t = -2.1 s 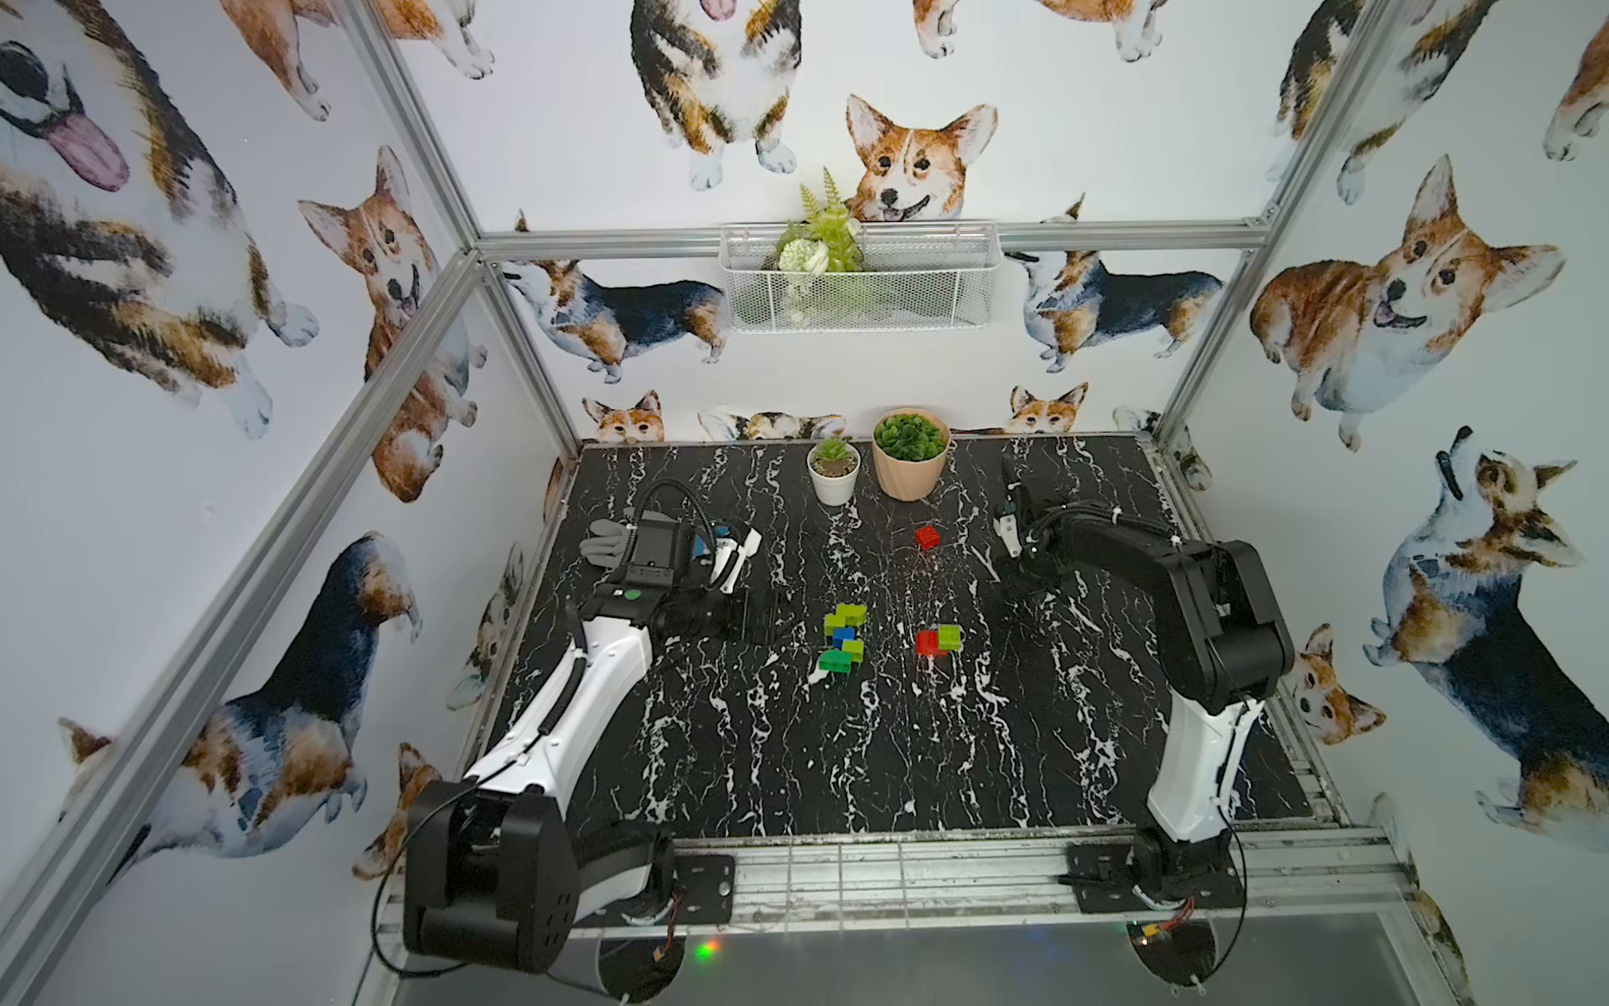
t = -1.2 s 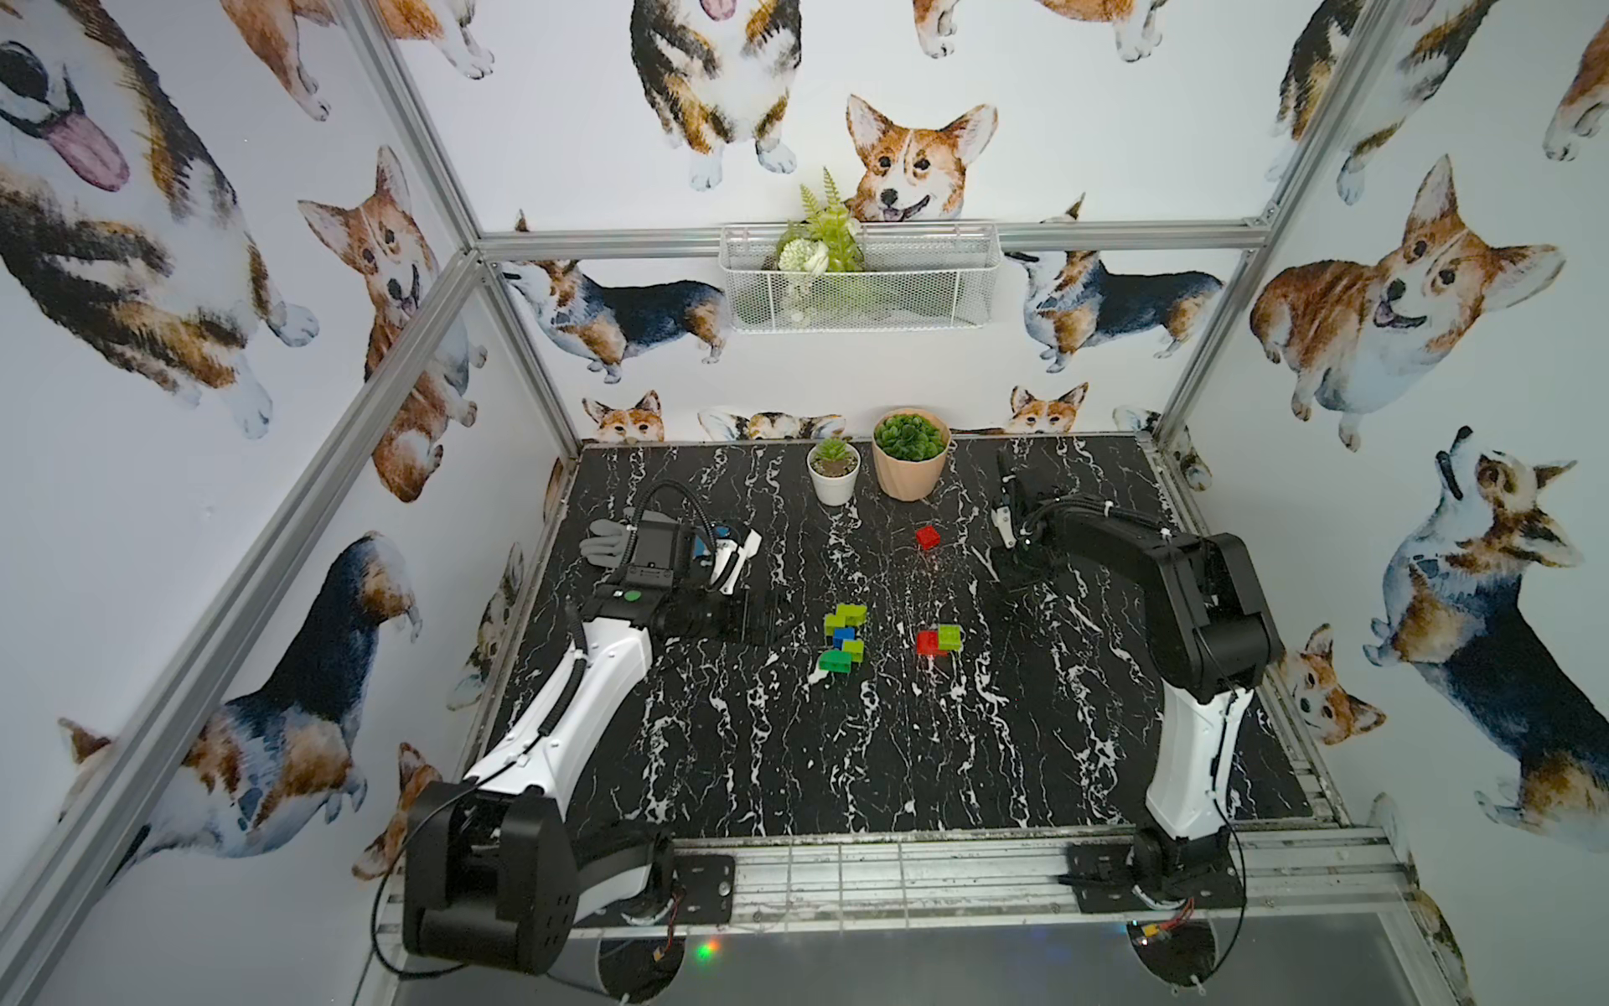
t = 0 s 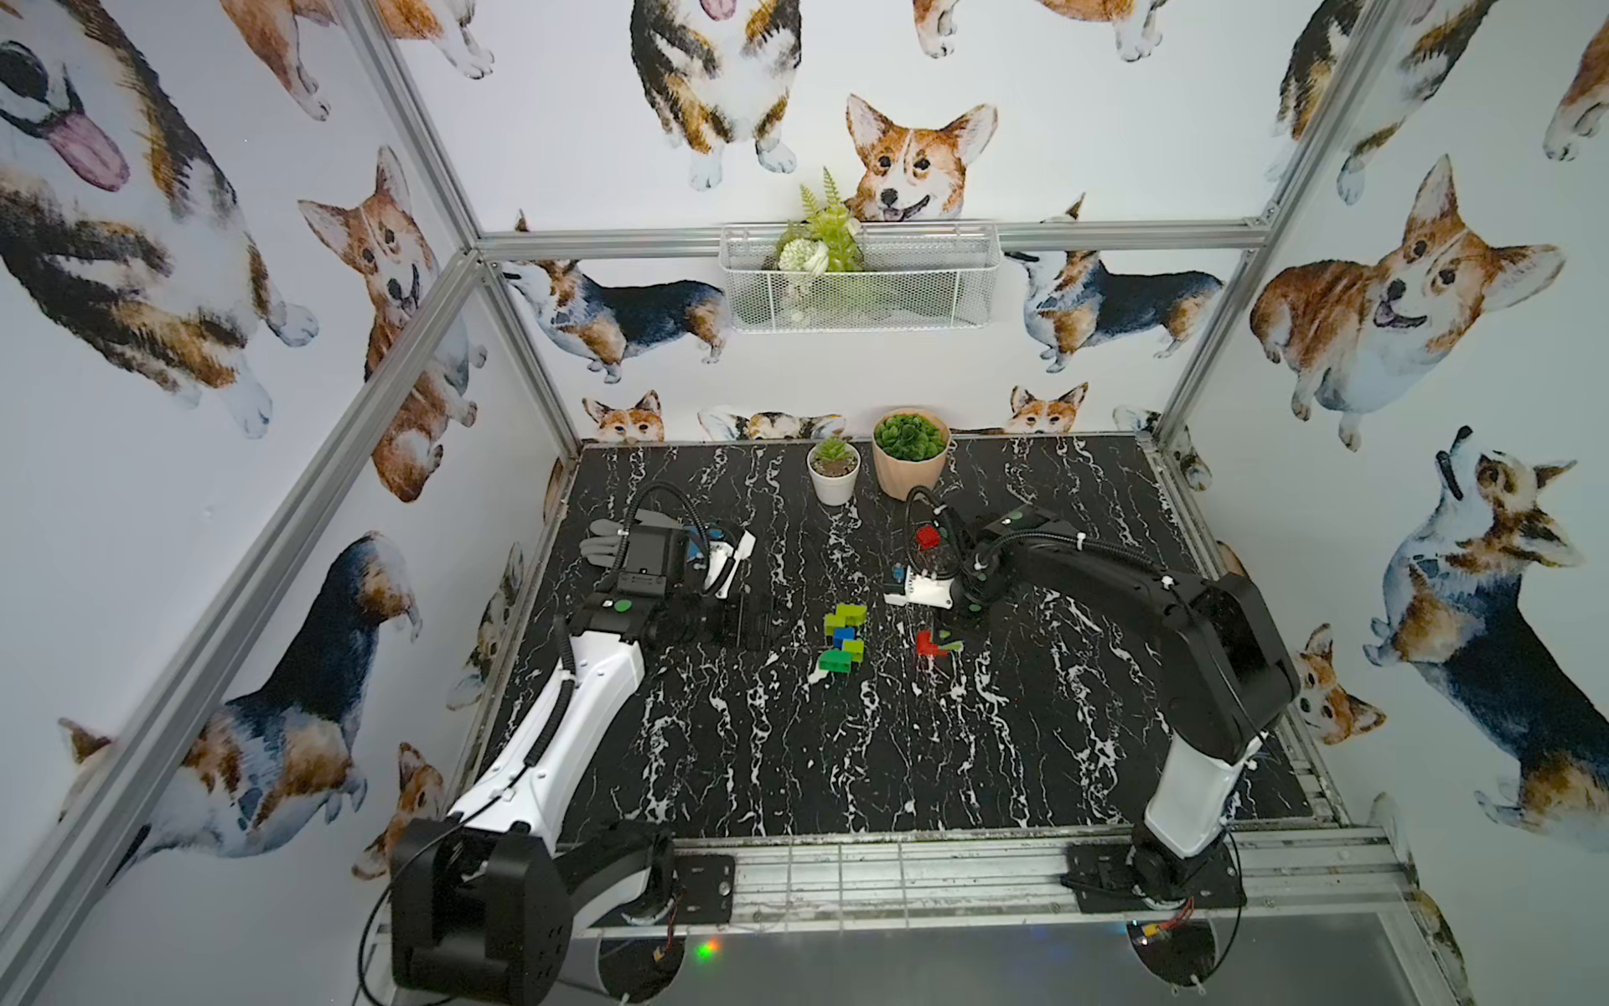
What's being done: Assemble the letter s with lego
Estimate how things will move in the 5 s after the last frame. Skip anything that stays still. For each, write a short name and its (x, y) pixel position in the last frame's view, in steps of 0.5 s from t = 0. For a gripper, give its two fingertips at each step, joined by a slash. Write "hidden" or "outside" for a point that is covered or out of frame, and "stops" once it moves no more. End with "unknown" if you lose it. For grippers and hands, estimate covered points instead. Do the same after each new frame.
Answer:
right gripper: (945, 636)/(948, 619) (943, 641)/(945, 624) (943, 641)/(945, 624) (943, 641)/(945, 624) (943, 641)/(945, 624) (941, 643)/(943, 626) (940, 644)/(943, 626) (940, 644)/(943, 626) (940, 651)/(943, 634) (943, 656)/(945, 631) (953, 594)/(965, 568)

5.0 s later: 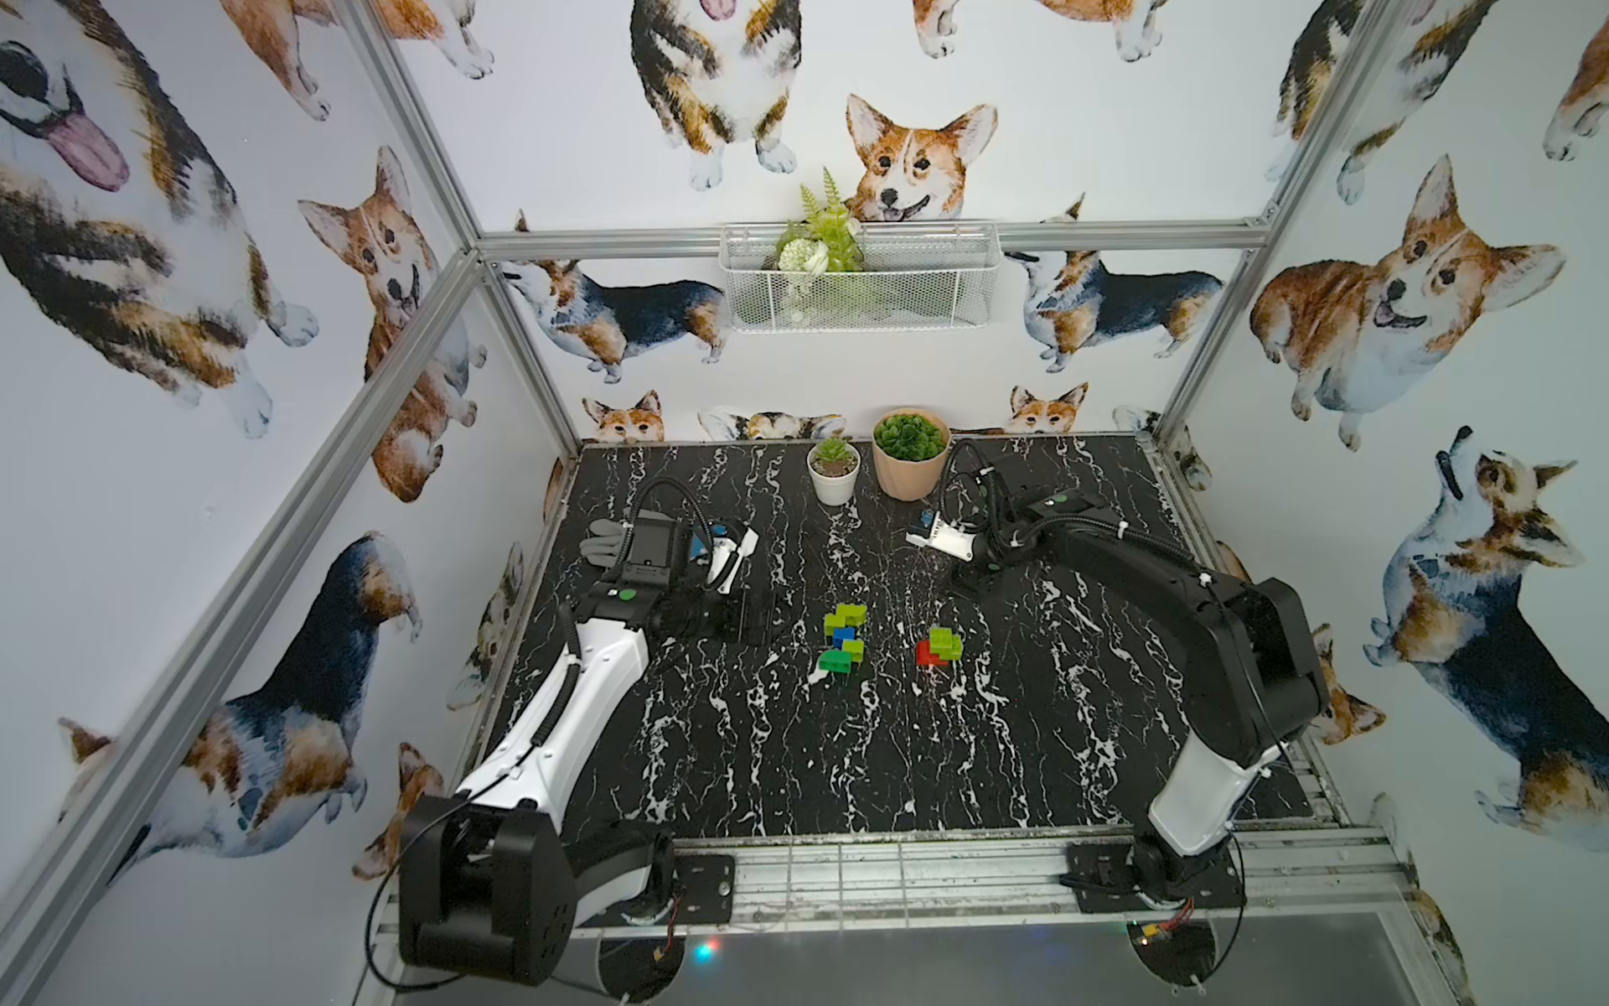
red lego brick: hidden (925, 536) (925, 536) (925, 536) (926, 544) (927, 564) (928, 583) stops
right gripper: (953, 594)/(965, 568) (953, 564)/(963, 539) (943, 552)/(951, 527) (933, 548)/(939, 526) (929, 554)/(933, 534) (931, 574)/(934, 554) (933, 594)/(935, 573) (971, 572)/(981, 554) (1010, 550)/(1027, 534) (1020, 541)/(1044, 531) (1012, 545)/(1041, 539)

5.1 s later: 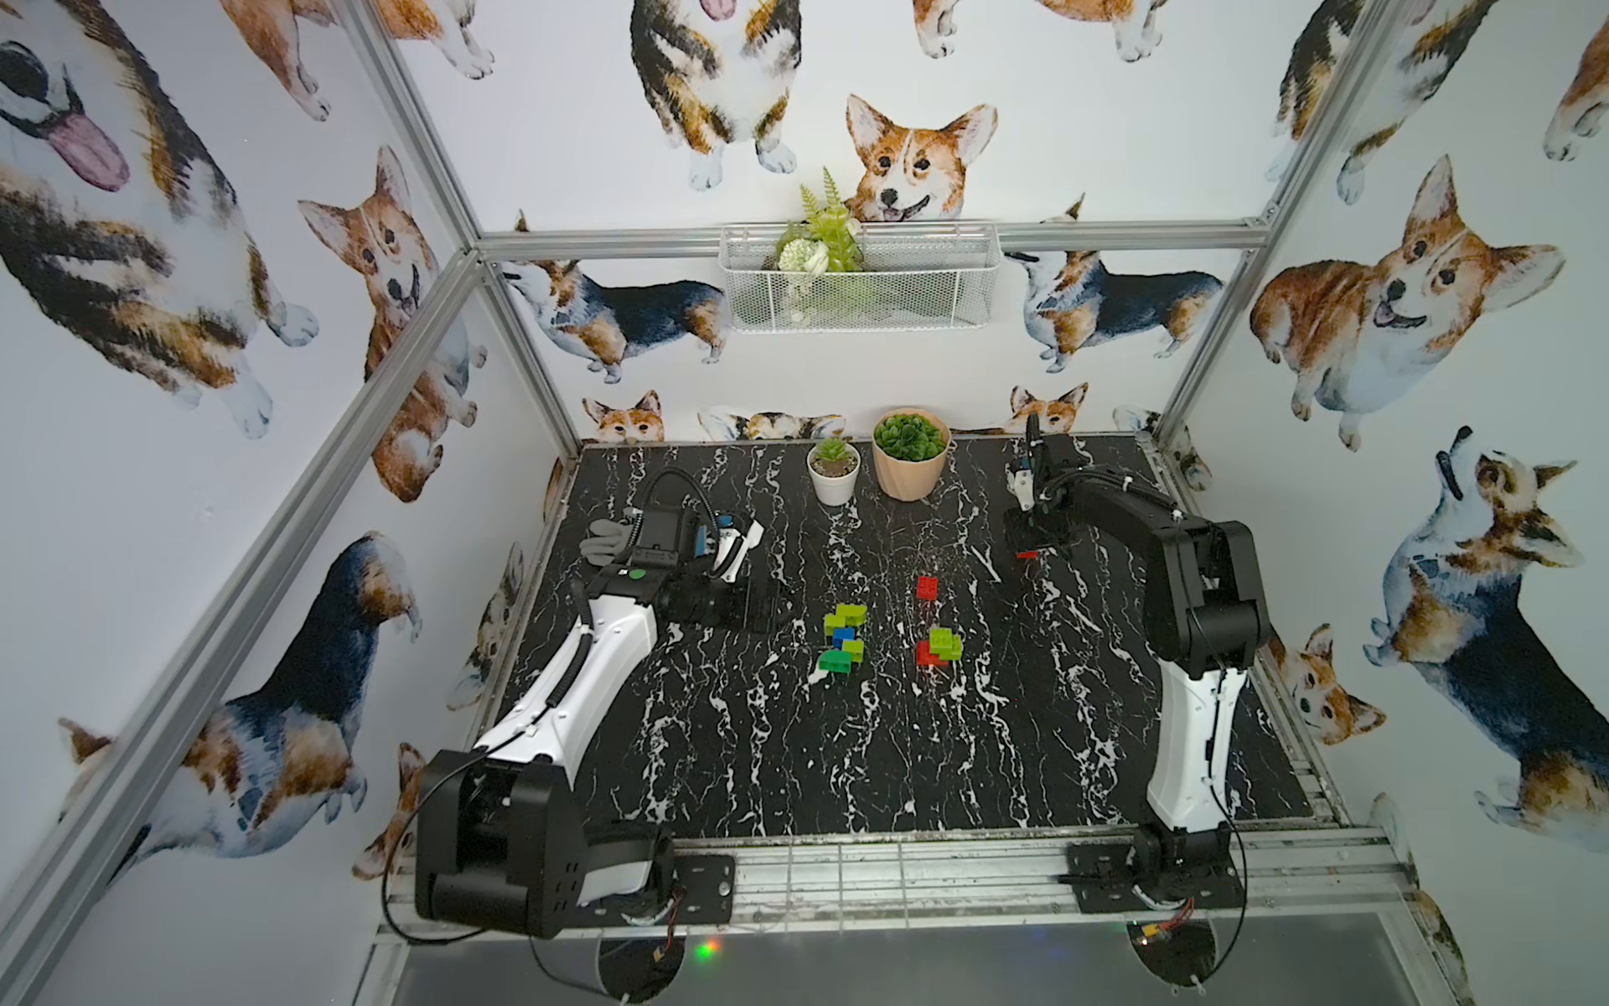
red lego brick: (1026, 546) (1026, 548) (1023, 548) (1018, 553) (1013, 561) (1001, 591) hidden hidden (988, 594) stops
right gripper: (1011, 546)/(1041, 541) (1011, 551)/(1038, 546) (1012, 549)/(1034, 546) (1008, 552)/(1030, 551) (1003, 558)/(1026, 561) (991, 586)/(1011, 594) (978, 589)/(1001, 599) (988, 575)/(1009, 584) (1000, 583)/(1016, 578) (1003, 605)/(1016, 584) (992, 608)/(1003, 585)

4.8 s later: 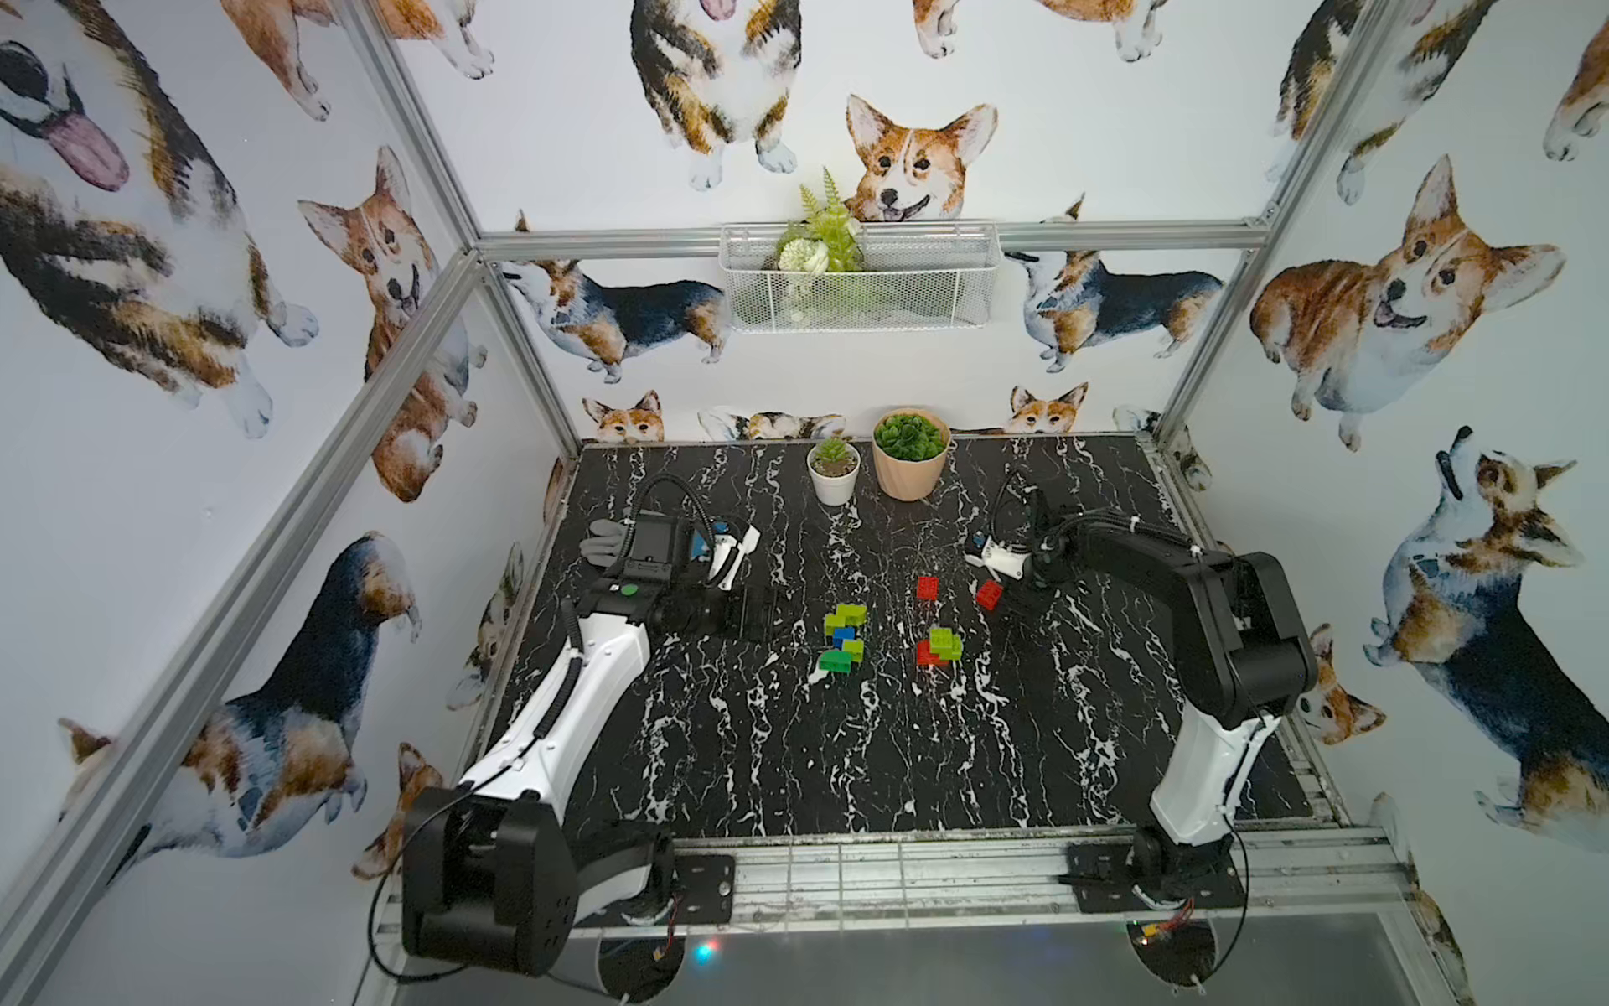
red lego brick: (988, 594) (981, 589) hidden hidden (983, 594) (967, 588) (952, 582) (940, 578) stops
right gripper: (996, 611)/(1008, 589) (986, 604)/(996, 581) (975, 599)/(983, 578) (979, 601)/(987, 581) (983, 604)/(991, 583) (968, 598)/(975, 578) (954, 592)/(960, 572) (943, 589)/(948, 568) stops

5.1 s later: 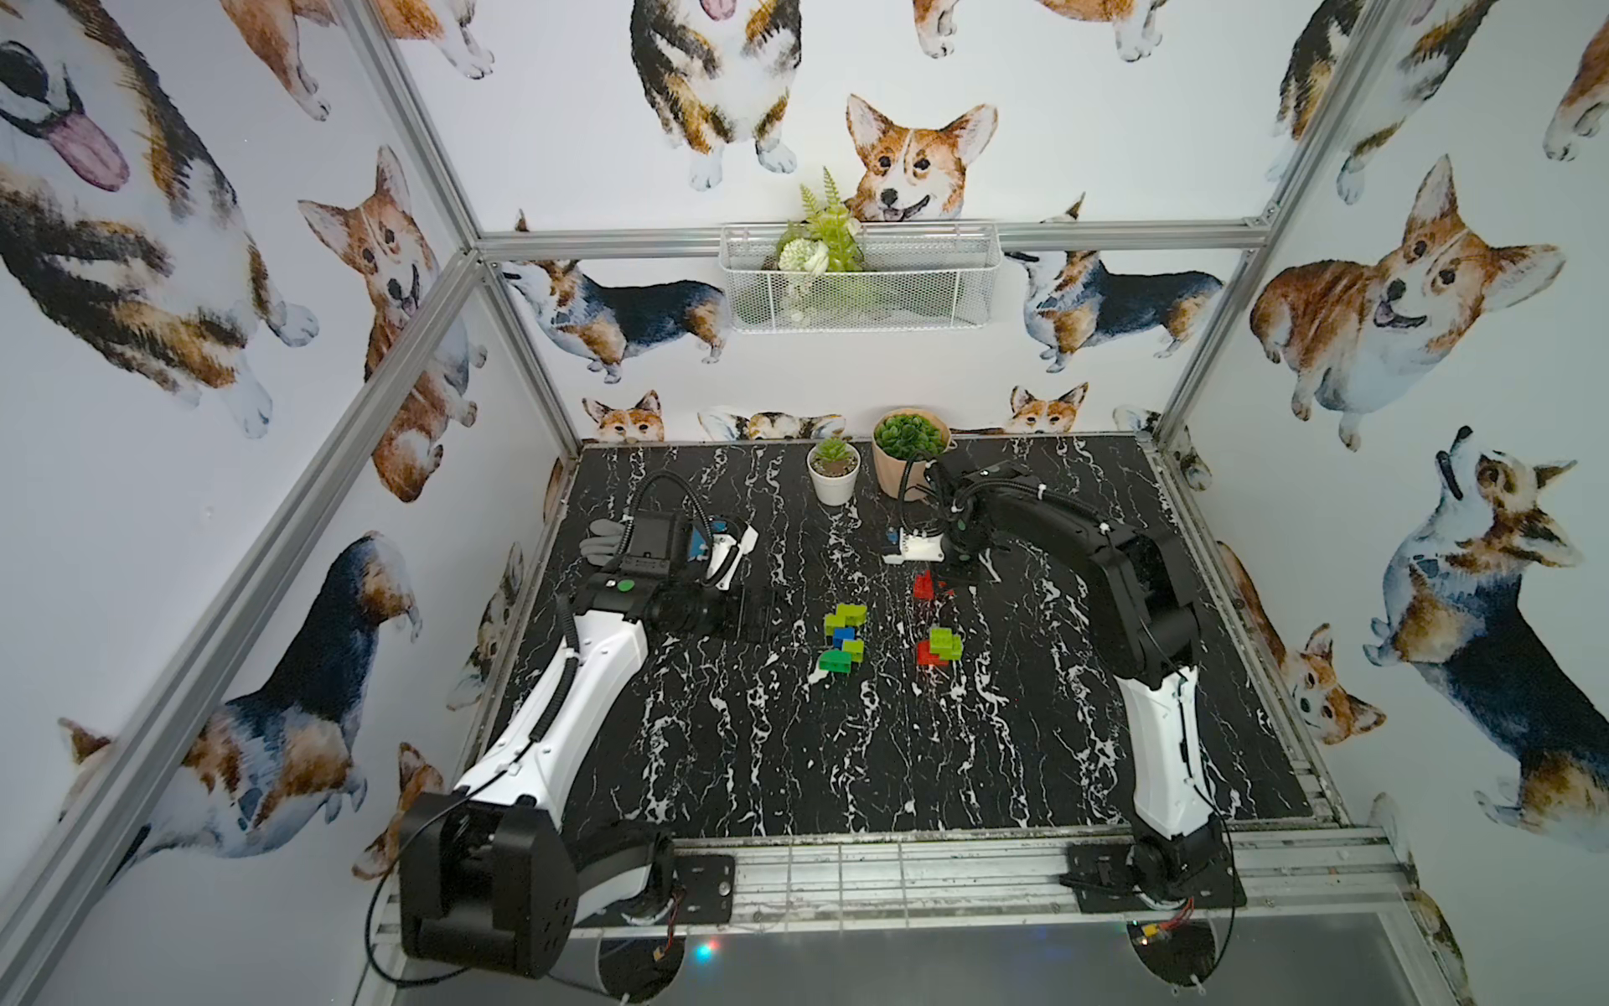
left gripper: (784, 626)/(787, 596) (784, 629)/(787, 598) (786, 630)/(789, 600) (787, 631)/(789, 601) (790, 625)/(793, 595) (804, 613)/(807, 583) (816, 612)/(819, 583) (834, 601)/(838, 573) (880, 578)/(885, 553) (913, 583)/(915, 561) (923, 591)/(923, 573)
right gripper: (938, 591)/(940, 571) (935, 591)/(938, 571) (935, 591)/(936, 571) (934, 594)/(935, 574) (934, 595)/(937, 575) (937, 593)/(944, 572) (939, 590)/(949, 567) (948, 587)/(958, 563) (965, 583)/(975, 558) (981, 586)/(986, 563) (983, 599)/(986, 576)

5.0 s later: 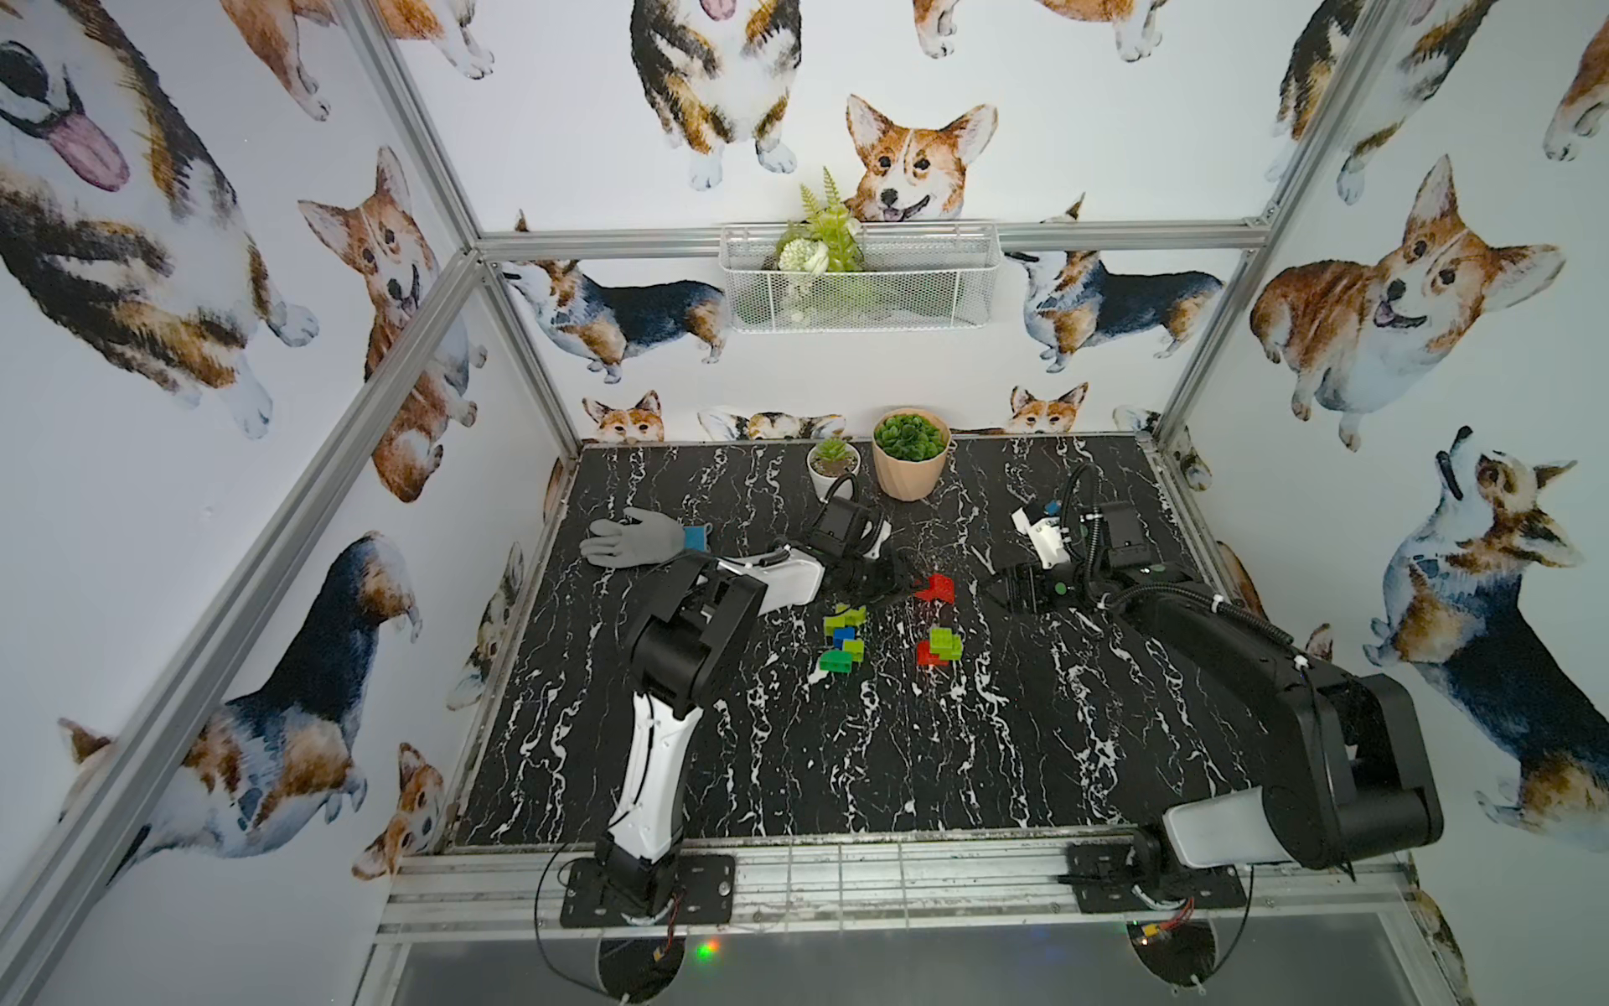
red lego brick: (923, 589) (923, 589) (924, 590) (924, 582) (919, 581) (920, 607) (926, 626) stops
red lego brick: (938, 586) (938, 586) (940, 586) (939, 577) (934, 575) (936, 600) (941, 618) stops
left gripper: (923, 591)/(923, 573) (923, 589)/(923, 576) (924, 590)/(924, 578) (923, 582)/(923, 569) (916, 583)/(916, 569) (918, 608)/(918, 595) (924, 626)/(924, 613) stops
right gripper: (983, 599)/(986, 576) (983, 599)/(986, 576) (983, 600)/(986, 578) (980, 608)/(984, 585) (978, 626)/(983, 603) (970, 648)/(972, 623) (962, 658)/(962, 632) (960, 658)/(962, 634) stops

